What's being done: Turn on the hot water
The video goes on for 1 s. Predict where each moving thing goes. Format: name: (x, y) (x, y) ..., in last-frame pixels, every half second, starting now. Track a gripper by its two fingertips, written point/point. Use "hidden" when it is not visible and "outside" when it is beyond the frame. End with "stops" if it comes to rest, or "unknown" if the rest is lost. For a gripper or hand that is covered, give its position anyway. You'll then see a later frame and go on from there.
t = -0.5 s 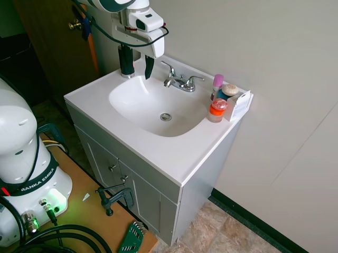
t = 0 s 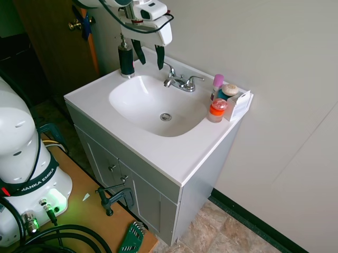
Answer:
gripper: (161, 66)/(145, 61) (174, 51)/(160, 51) (177, 51)/(164, 51)

